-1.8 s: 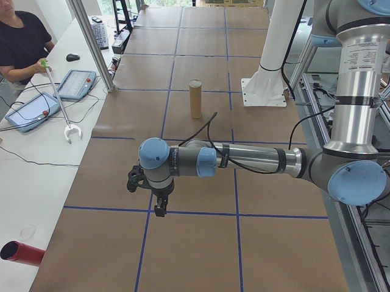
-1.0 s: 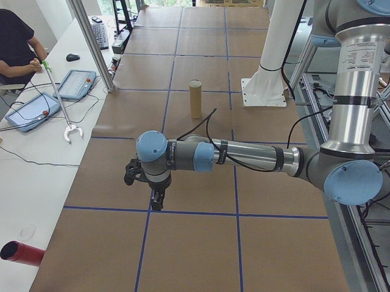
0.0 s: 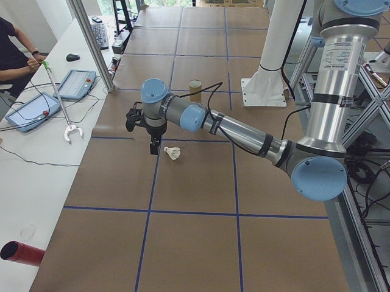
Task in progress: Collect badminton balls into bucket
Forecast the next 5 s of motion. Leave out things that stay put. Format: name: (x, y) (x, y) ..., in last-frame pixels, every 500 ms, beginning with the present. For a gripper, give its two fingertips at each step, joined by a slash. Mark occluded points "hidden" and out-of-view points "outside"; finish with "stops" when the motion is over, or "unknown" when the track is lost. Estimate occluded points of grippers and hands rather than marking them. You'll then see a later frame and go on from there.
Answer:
black robot gripper: (154, 154)/(156, 147) (162, 157)/(164, 150) (170, 161)/(172, 153) (178, 161)/(176, 153) (179, 159)/(175, 152) (177, 157)/(173, 150) (176, 157)/(173, 150) (175, 157)/(173, 151) (175, 154)/(174, 150) (175, 146)/(174, 142) (175, 138)/(174, 134)

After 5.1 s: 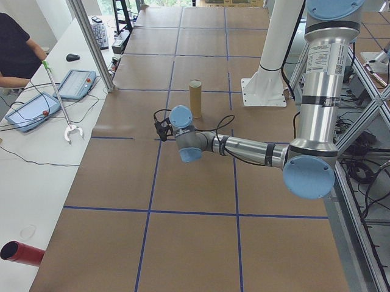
white shuttlecock: hidden hidden (165, 109) (166, 106) (164, 97) (153, 85) (160, 76) (167, 66) (171, 63) (175, 64) (178, 65)
black robot gripper: (175, 136)/(174, 133) (172, 127)/(172, 124) (169, 117)/(169, 115) (168, 108)/(169, 106) (166, 98)/(168, 96) (155, 82)/(157, 81) (162, 73)/(164, 72) (169, 63)/(171, 62) (174, 60)/(176, 59) (177, 61)/(180, 60) (181, 62)/(183, 62)

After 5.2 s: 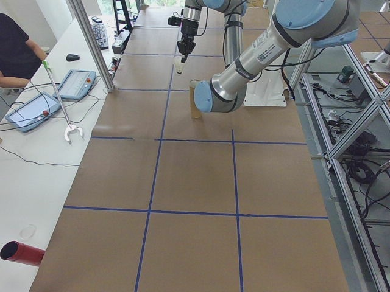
white shuttlecock: (179, 66) (185, 69) (191, 72) (192, 73) (192, 74) (193, 75) (194, 82) stops
black robot gripper: (182, 63)/(185, 62) (189, 66)/(191, 66) (195, 70)/(197, 70) (195, 71)/(197, 71) (195, 72)/(197, 72) (195, 72)/(198, 72) (193, 72)/(201, 71) (185, 71)/(195, 69) (174, 70)/(185, 67) (163, 80)/(175, 75) (154, 107)/(167, 98)

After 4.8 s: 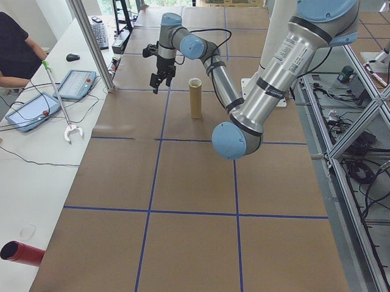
black robot gripper: (155, 94)/(168, 86) (154, 128)/(166, 116) (153, 163)/(164, 147) (160, 200)/(166, 188) (164, 222)/(168, 211) (167, 224)/(170, 214) (169, 226)/(172, 216) (171, 227)/(174, 217) (172, 228)/(175, 218) (170, 227)/(173, 216) (167, 225)/(170, 215)

